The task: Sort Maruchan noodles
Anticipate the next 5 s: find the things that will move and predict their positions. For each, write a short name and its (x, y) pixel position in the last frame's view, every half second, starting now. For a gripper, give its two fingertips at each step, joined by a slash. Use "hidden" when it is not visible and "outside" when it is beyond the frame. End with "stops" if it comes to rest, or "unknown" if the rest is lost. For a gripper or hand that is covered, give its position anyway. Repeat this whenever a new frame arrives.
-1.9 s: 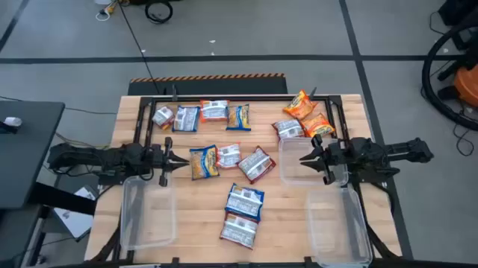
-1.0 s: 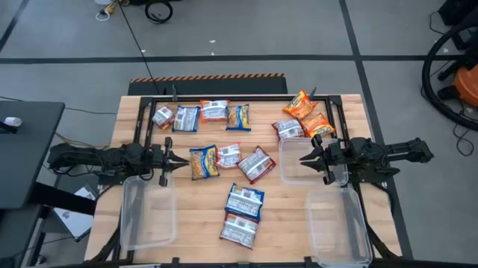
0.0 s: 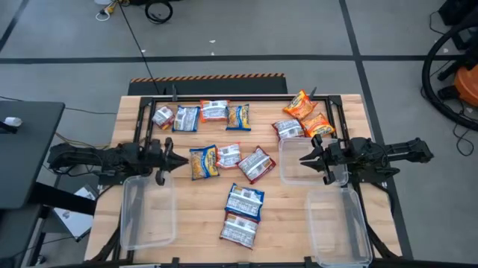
dark red snack packet: (288, 130) (288, 130) (288, 130) (288, 130) (288, 130) (287, 130) (282, 128) (277, 126) (279, 127) (299, 143) (298, 159)
robot's left gripper: (188, 159)/(188, 161) (175, 138)/(175, 140) (177, 130)/(177, 131) (175, 128)/(175, 129) (173, 127)/(172, 128) (173, 127)/(173, 128) (173, 128)/(173, 129) (173, 128)/(173, 129) (173, 128)/(173, 129) (173, 131)/(173, 133) (180, 133)/(179, 135)
robot's right gripper: (300, 162)/(299, 159) (315, 130)/(315, 127) (303, 108)/(304, 106) (270, 104)/(274, 102) (264, 118)/(273, 112) (275, 132)/(283, 126) (277, 136)/(283, 132) (279, 131)/(279, 130) (279, 114)/(279, 114) (304, 136)/(304, 136) (292, 160)/(292, 160)

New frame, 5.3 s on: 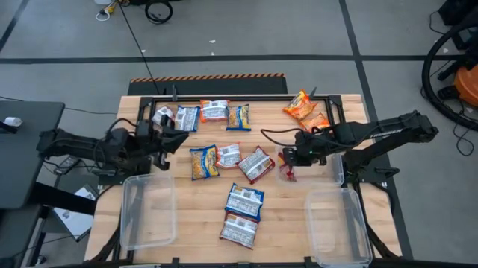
dark red snack packet: (256, 165) (256, 165) (256, 165) (256, 165) (256, 165) (256, 165) (253, 164) (250, 163) (246, 162) (285, 156) (299, 157)
robot's left gripper: (189, 133)/(189, 135) (201, 135)/(201, 137) (210, 135)/(210, 138) (213, 141)/(213, 143) (208, 137)/(209, 140) (183, 132)/(184, 134) (173, 132)/(174, 134) (173, 132)/(174, 134) (176, 127)/(176, 130) (182, 127)/(183, 129) (203, 129)/(204, 131)
robot's right gripper: (289, 165)/(290, 165) (285, 162)/(285, 162) (286, 157)/(286, 157) (286, 155)/(290, 155) (260, 153)/(263, 148) (244, 173)/(244, 164) (246, 178)/(247, 169) (246, 171)/(247, 168) (245, 149)/(245, 148) (296, 132)/(296, 131) (298, 158)/(299, 157)

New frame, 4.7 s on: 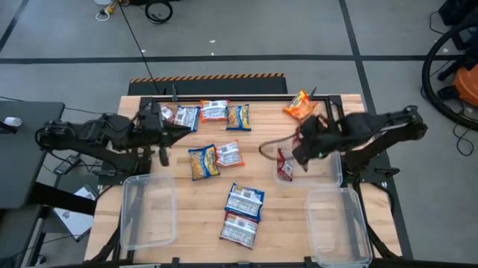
dark red snack packet: (285, 166) (284, 165) (283, 165) (283, 164) (284, 164) (287, 162) (288, 161) (288, 160) (288, 160) (286, 157) (285, 154)
dark red snack packet: (300, 153) (299, 159) (297, 165) (297, 168) (298, 168) (299, 166) (300, 164) (300, 164) (300, 165) (298, 162) (297, 159)
robot's left gripper: (192, 128)/(192, 130) (209, 130)/(210, 132) (226, 130)/(226, 132) (227, 135)/(228, 137) (229, 149)/(229, 151) (221, 150)/(221, 152) (221, 147)/(221, 148) (217, 145)/(217, 147) (213, 142)/(214, 144) (213, 142)/(214, 144) (219, 139)/(220, 141)
robot's right gripper: (300, 142)/(301, 141) (293, 162)/(293, 162) (291, 167)/(292, 166) (297, 165)/(300, 159) (312, 171)/(314, 166) (313, 167)/(318, 165) (307, 169)/(313, 167) (299, 168)/(304, 164) (293, 173)/(295, 166) (293, 167)/(293, 167) (296, 152)/(296, 152)

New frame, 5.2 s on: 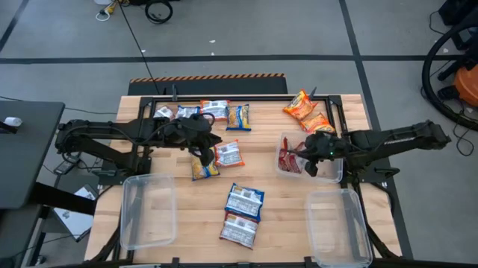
robot's left gripper: (221, 138)/(222, 140) (223, 138)/(224, 140) (223, 139)/(224, 141) (222, 151)/(222, 153) (207, 172)/(207, 175) (201, 188)/(201, 191) (203, 184)/(202, 186) (205, 178)/(205, 180) stops
robot's right gripper: (297, 155)/(297, 155) (295, 161)/(296, 157) (296, 157)/(296, 152) (273, 162)/(273, 156) (257, 213)/(257, 206) (262, 251)/(260, 240) (257, 236)/(252, 229) (254, 240)/(248, 234) (251, 246)/(245, 241) (251, 243)/(245, 239) (255, 241)/(248, 235)

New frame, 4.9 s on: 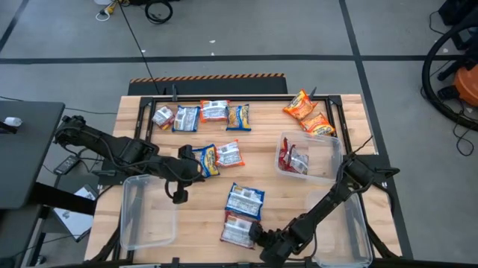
dark red snack packet: (240, 230) (235, 225) (231, 217) (243, 214) (275, 165) (316, 152) (318, 156) (311, 162) stops
blue and white snack packet: (245, 202) (245, 199) (243, 192) stops
robot's left gripper: (205, 178)/(204, 180) (205, 176)/(205, 178) (207, 173)/(207, 175) (201, 169)/(201, 172) (197, 166)/(197, 168) (197, 165)/(197, 168) (197, 165)/(197, 168) (200, 165)/(199, 168) (205, 139)/(206, 143) (169, 113)/(177, 117) (168, 111)/(179, 118)
robot's right gripper: (258, 243)/(250, 237) (251, 233)/(245, 228) (244, 223)/(243, 222) (246, 206)/(246, 206) (281, 166)/(281, 166) (324, 144)/(324, 144) (319, 154)/(319, 154) (311, 152)/(312, 152) (304, 141)/(309, 141) (297, 117)/(300, 115) (295, 118)/(298, 114)

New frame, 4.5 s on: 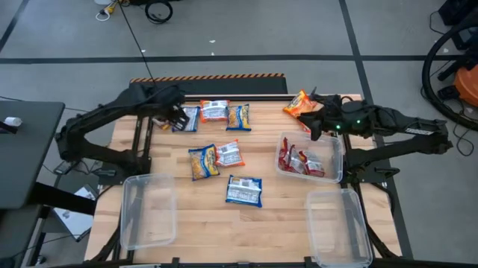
dark red snack packet: (164, 118) (164, 118) (164, 118) (164, 117) (164, 112) hidden (225, 141) (230, 146) (236, 151) (237, 151) (256, 142)
robot's left gripper: (169, 113)/(177, 117) (168, 111)/(179, 118) (163, 118)/(173, 126) (158, 118)/(167, 127) (162, 117)/(166, 122) (181, 121)/(184, 125) (212, 134)/(214, 139) (232, 150)/(234, 155) (242, 150)/(243, 156) (242, 148)/(244, 156) (216, 124)/(221, 136)
robot's right gripper: (297, 117)/(300, 115) (295, 118)/(298, 114) (295, 106)/(299, 103) (283, 106)/(286, 104) (275, 103)/(279, 100) (261, 118)/(263, 111) (236, 143)/(234, 128) (241, 158)/(236, 145) (246, 157)/(240, 148) (244, 153)/(242, 149) (259, 141)/(259, 136)

